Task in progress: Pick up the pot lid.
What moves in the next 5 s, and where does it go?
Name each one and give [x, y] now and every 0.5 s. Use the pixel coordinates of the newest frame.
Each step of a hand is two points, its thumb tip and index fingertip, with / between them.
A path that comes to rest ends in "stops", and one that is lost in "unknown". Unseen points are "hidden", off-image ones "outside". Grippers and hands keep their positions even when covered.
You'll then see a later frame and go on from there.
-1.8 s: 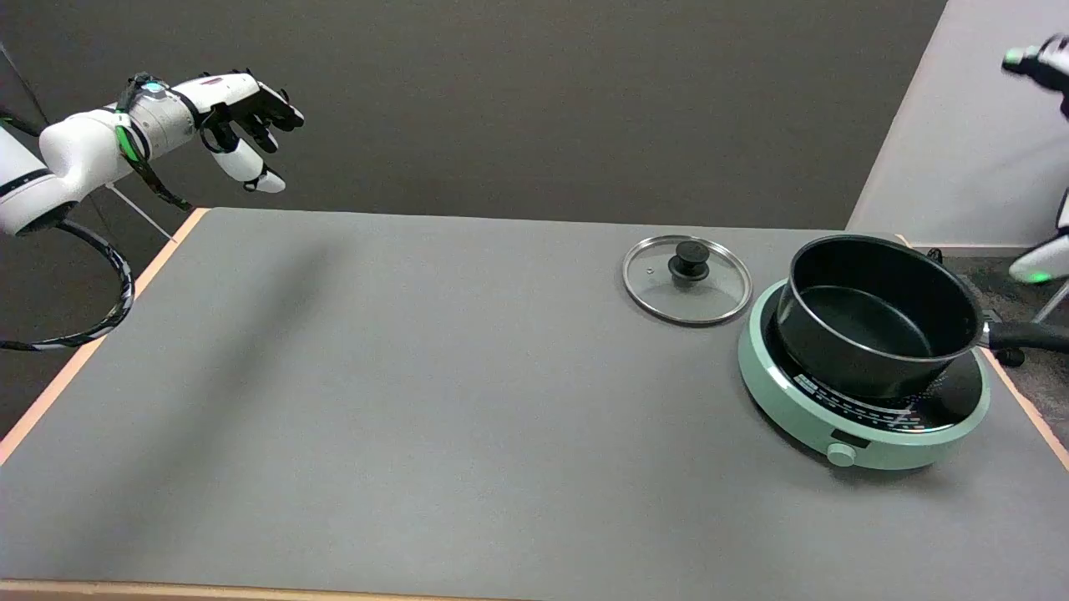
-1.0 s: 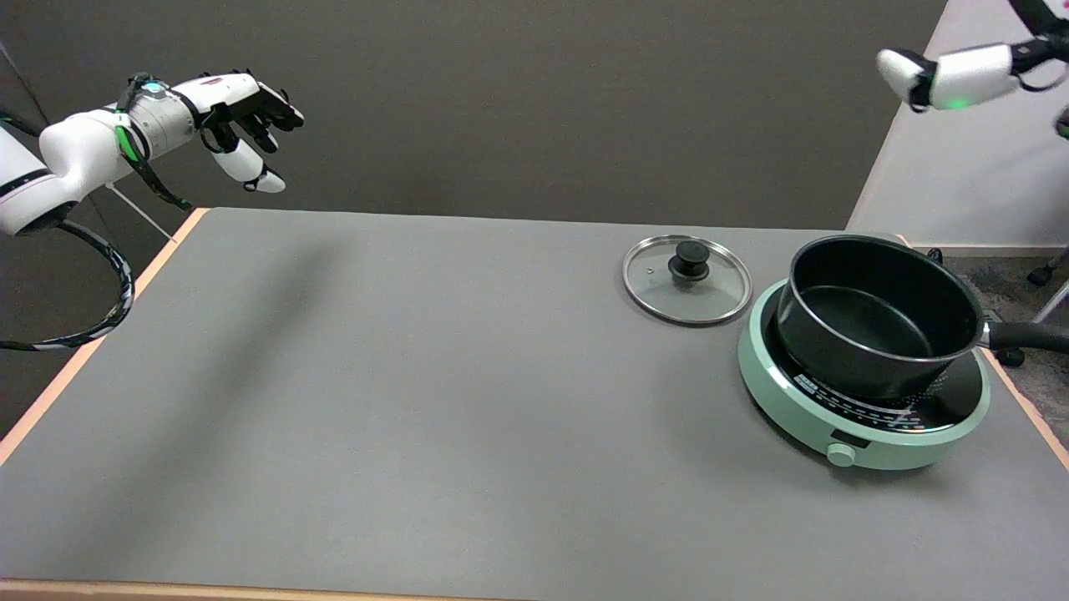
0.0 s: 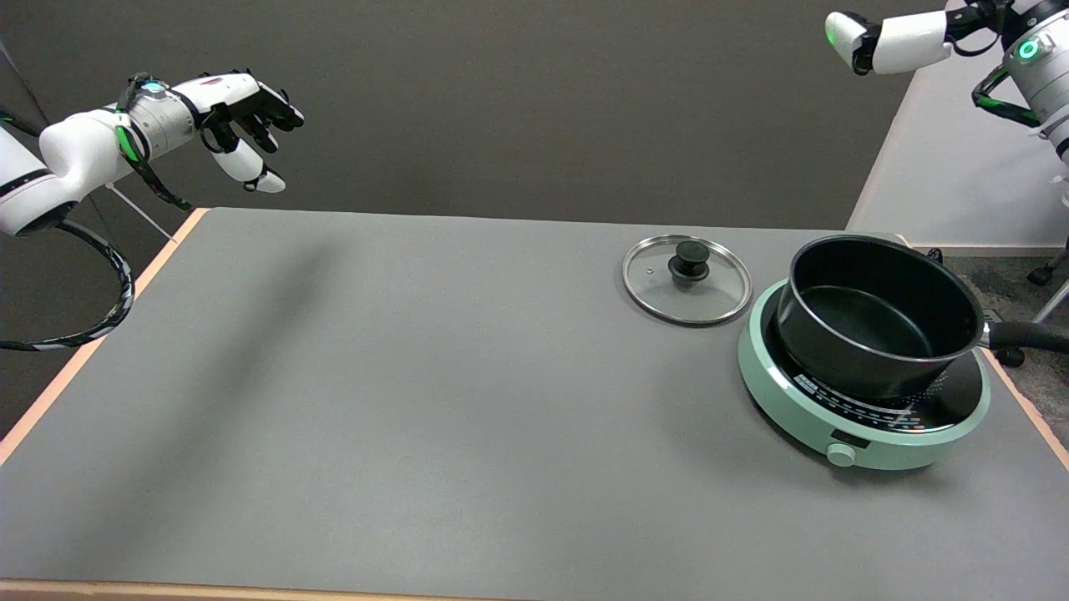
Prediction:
right robot hand: [830, 20]/[894, 0] [777, 18]/[824, 0] [724, 16]/[754, 0] [688, 57]/[702, 35] [663, 127]/[660, 95] [638, 197]/[618, 154] [662, 219]/[643, 174] [674, 240]/[661, 195] [678, 249]/[669, 205] [677, 260]/[668, 219] [676, 265]/[666, 228]

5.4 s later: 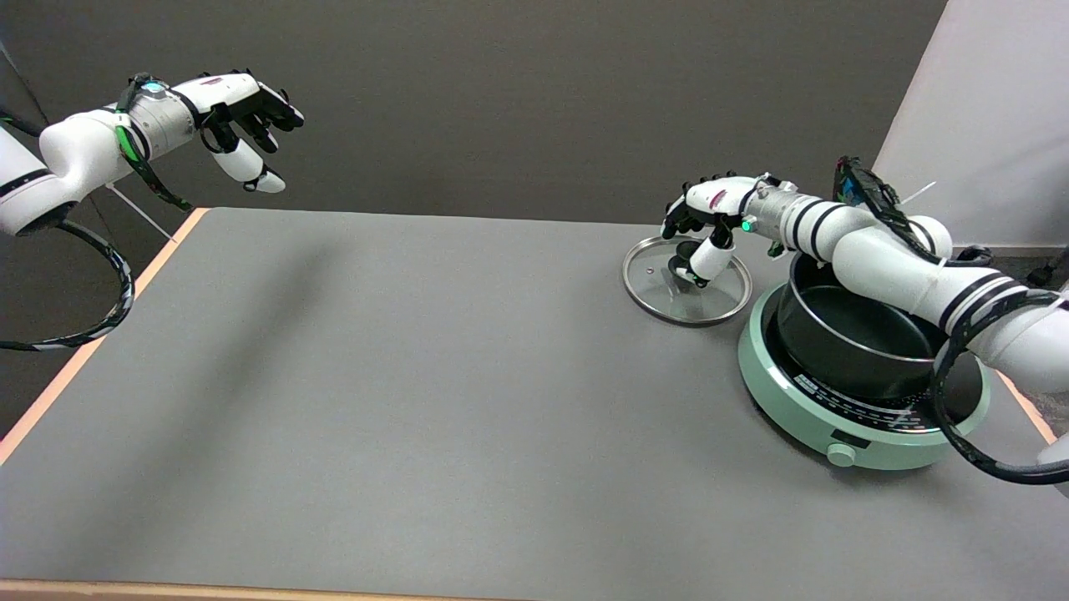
glass pot lid with black knob: [687, 279] [687, 279] [687, 279] [687, 279] [687, 279] [691, 282] [693, 283] [694, 285] [690, 285] [676, 285] [663, 284]
right robot hand: [675, 267]/[665, 234] [677, 270]/[669, 240] [680, 272]/[673, 244] [679, 274]/[673, 248] [679, 275]/[673, 255] [682, 275]/[679, 261] [689, 273]/[681, 260] [697, 270]/[682, 257] [698, 269]/[680, 253] [690, 268]/[671, 247] [681, 267]/[663, 241]

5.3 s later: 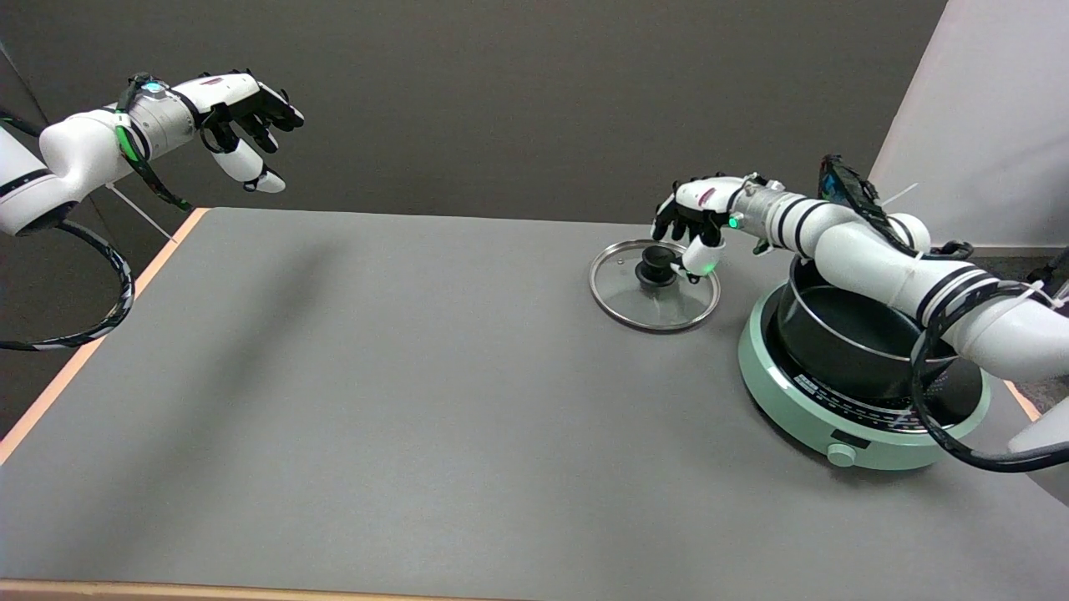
right robot hand: [676, 267]/[658, 237] [651, 268]/[633, 226] [641, 271]/[623, 232] [641, 275]/[623, 249] [643, 275]/[630, 250] [655, 282]/[643, 267] stops

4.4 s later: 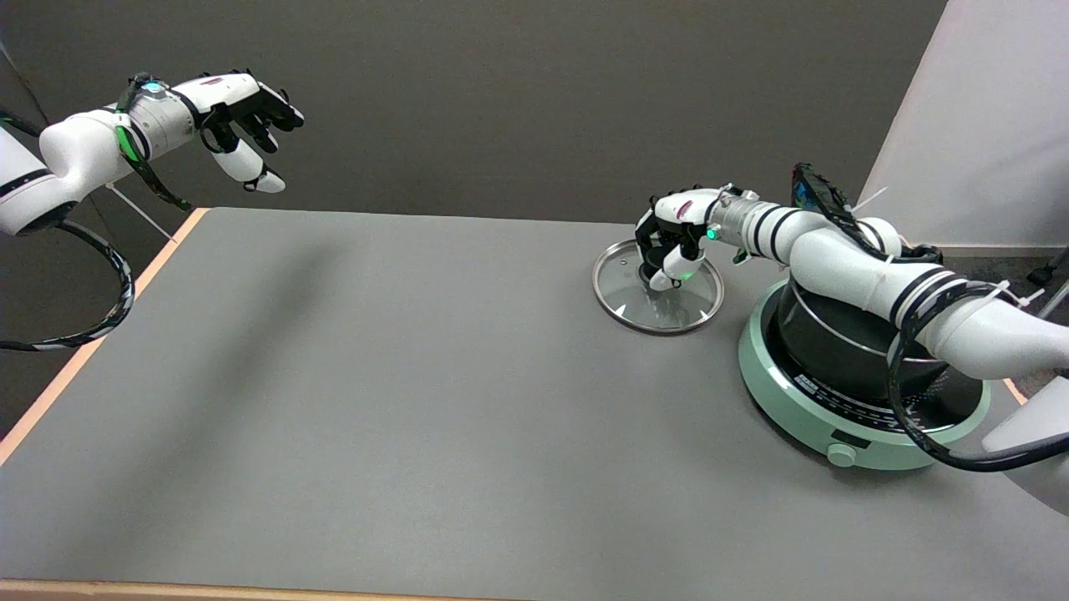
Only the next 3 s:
glass pot lid with black knob: [658, 285] [654, 283] [650, 282] [649, 279] [650, 265] [651, 239] [651, 219]
right robot hand: [655, 285]/[646, 265] [654, 283]/[642, 265] [652, 282]/[638, 265] [655, 279]/[637, 264] [659, 268]/[639, 252] [661, 244]/[640, 227] [663, 225]/[641, 207]

